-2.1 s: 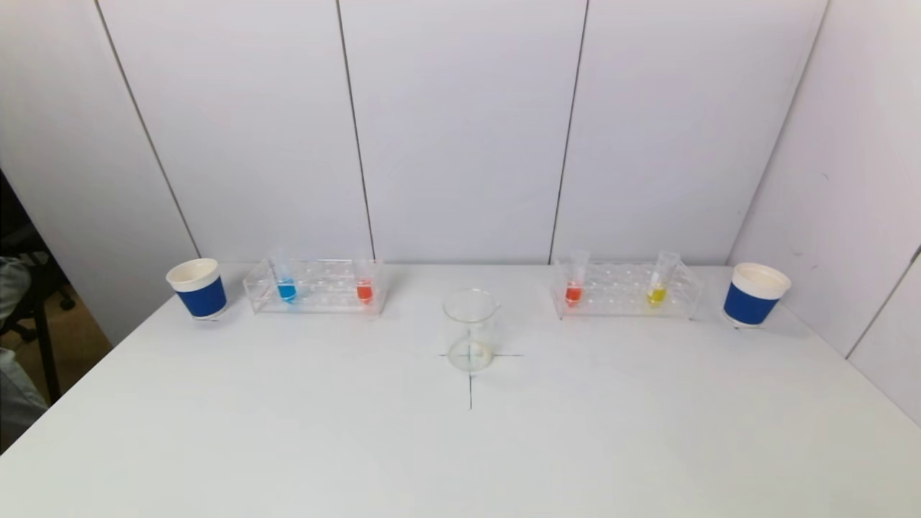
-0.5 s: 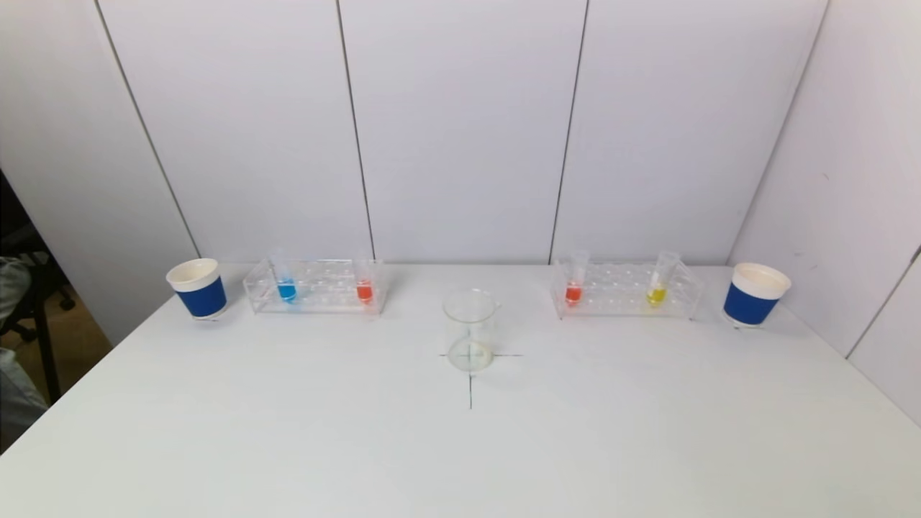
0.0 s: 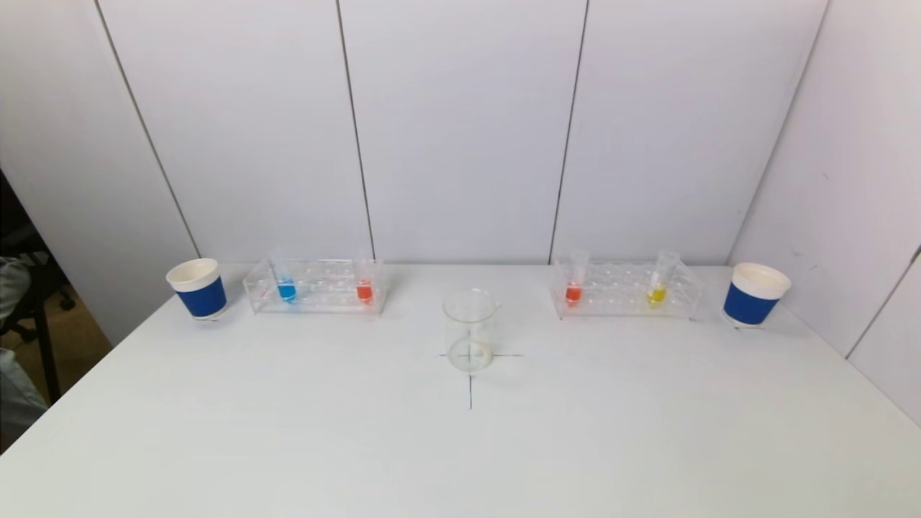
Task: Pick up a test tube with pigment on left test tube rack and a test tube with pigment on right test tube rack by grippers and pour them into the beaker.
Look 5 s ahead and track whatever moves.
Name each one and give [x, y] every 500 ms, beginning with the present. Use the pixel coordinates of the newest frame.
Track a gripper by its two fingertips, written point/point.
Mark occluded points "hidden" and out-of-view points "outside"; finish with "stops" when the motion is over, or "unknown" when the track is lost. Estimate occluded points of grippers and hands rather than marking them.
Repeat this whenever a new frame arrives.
robot's right gripper: outside outside outside [898, 233]/outside [769, 228]/[855, 228] [697, 245]/[769, 245] [662, 259]/[728, 260] [655, 267]/[718, 270] stops

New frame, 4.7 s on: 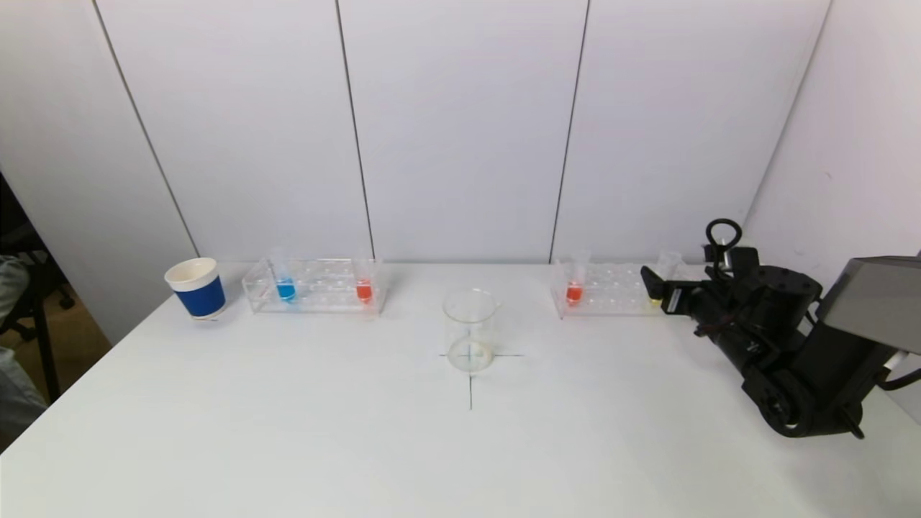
robot's right gripper: [653, 265]/[712, 269] [651, 265]/[710, 269] [648, 261]/[706, 265] [644, 259]/[702, 263] [644, 258]/[701, 263] [642, 256]/[698, 260] [640, 256]/[696, 261] [640, 256]/[694, 260] [659, 257]/[677, 259] stops

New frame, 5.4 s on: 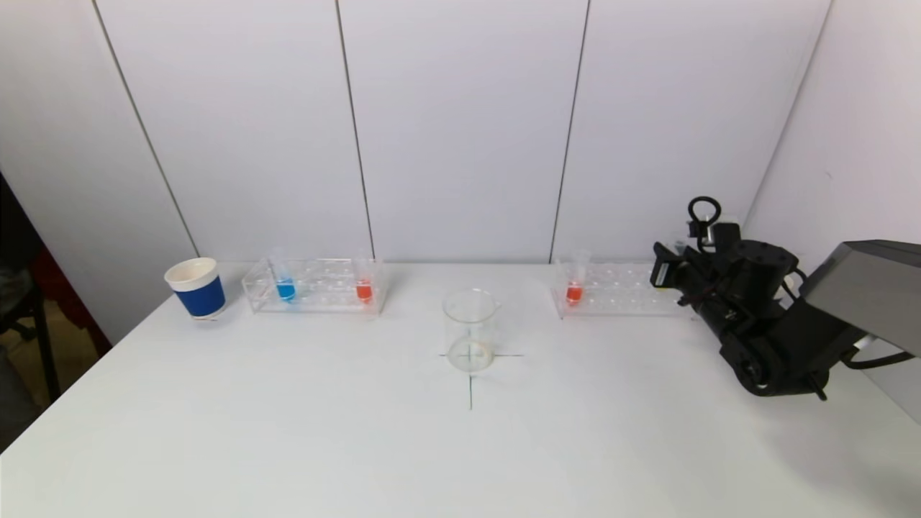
test tube with yellow pigment: [671, 265] [681, 244] [686, 207] [671, 152] [631, 125] [585, 132] [553, 157] [528, 178] [508, 197] [507, 218] [508, 236]
robot's right gripper: [667, 241]/[683, 241] [676, 218]/[693, 219] [680, 180]/[698, 180] [669, 115]/[688, 115] [615, 92]/[633, 89] [571, 104]/[587, 97] [530, 142]/[543, 130] [500, 175]/[510, 161] [479, 189]/[488, 173] [480, 209]/[487, 193] [484, 228]/[490, 212]

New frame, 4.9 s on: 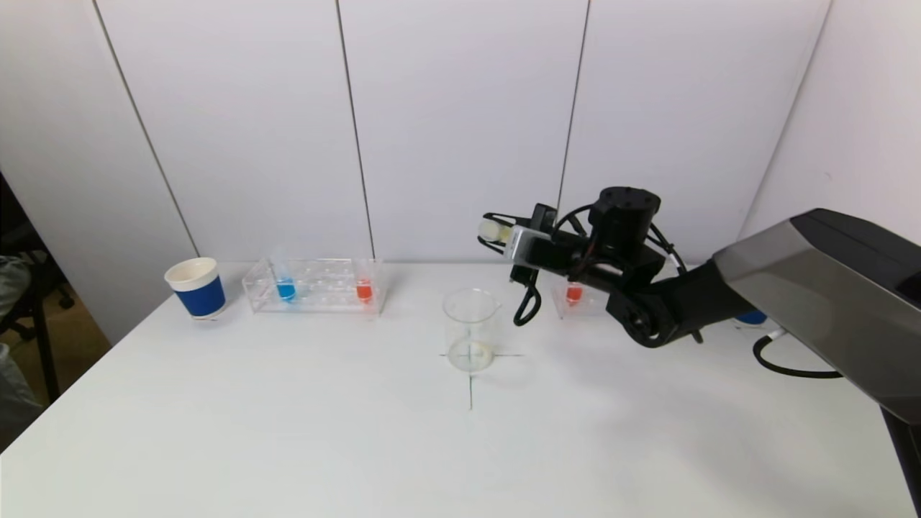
test tube with yellow pigment: [508, 235] [508, 242] [507, 249] [502, 260] stops
robot's right gripper: [484, 227]/[489, 211] [482, 237]/[486, 220] [481, 246]/[484, 229] [475, 258]/[477, 241] stops

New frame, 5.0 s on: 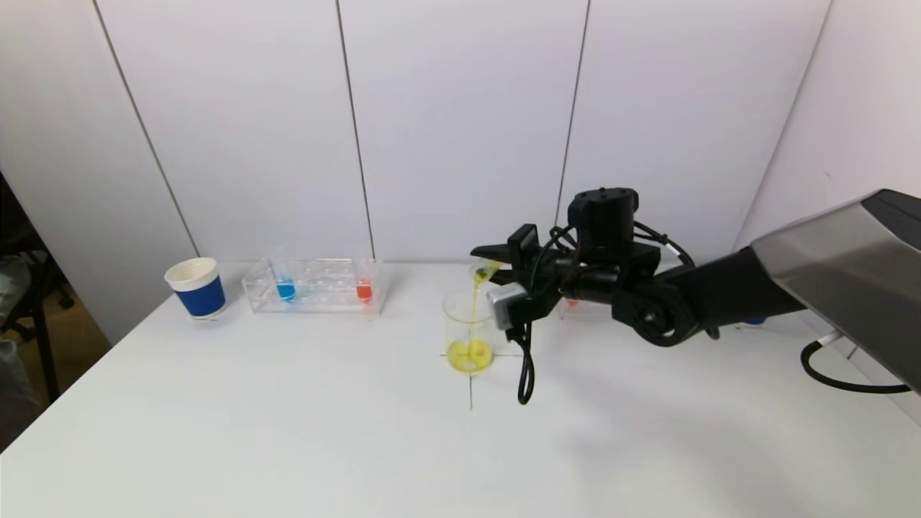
test tube with yellow pigment: [497, 259] [495, 259] [494, 260] [491, 260] [490, 260] [489, 247] [495, 210] [522, 179] [564, 156] [648, 161] [729, 167]
robot's right gripper: [479, 262]/[476, 247] [478, 261]/[475, 246] [477, 263]/[473, 249] [476, 265]/[470, 251] [476, 265]/[469, 252] [470, 257]/[467, 241] [468, 200]/[475, 183] [492, 169]/[507, 157] [543, 131]/[561, 125] [636, 131]/[654, 129] [725, 137]/[745, 138]

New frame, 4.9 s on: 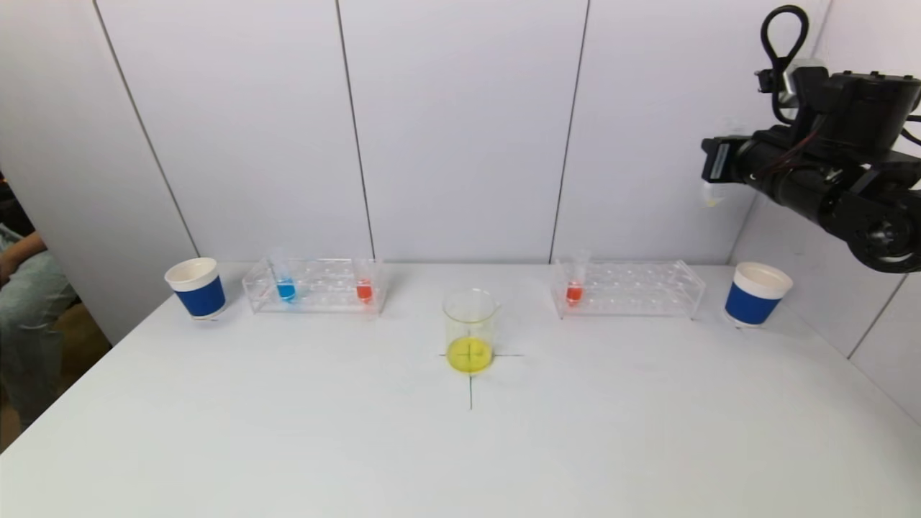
test tube with yellow pigment: [721, 164] [780, 182] [797, 206] [787, 227] [772, 245] [764, 260] [766, 265] [765, 269] [762, 276] [759, 283] [758, 283]
robot's right gripper: [714, 136]/[734, 136] [781, 151]/[801, 153] [799, 175]/[819, 177] [776, 210]/[794, 212] [761, 225]/[778, 228] [759, 236]/[776, 238] [764, 241]/[780, 244] [764, 242]/[781, 245] [763, 240]/[783, 242] [745, 238]/[800, 246] [741, 237]/[805, 246]

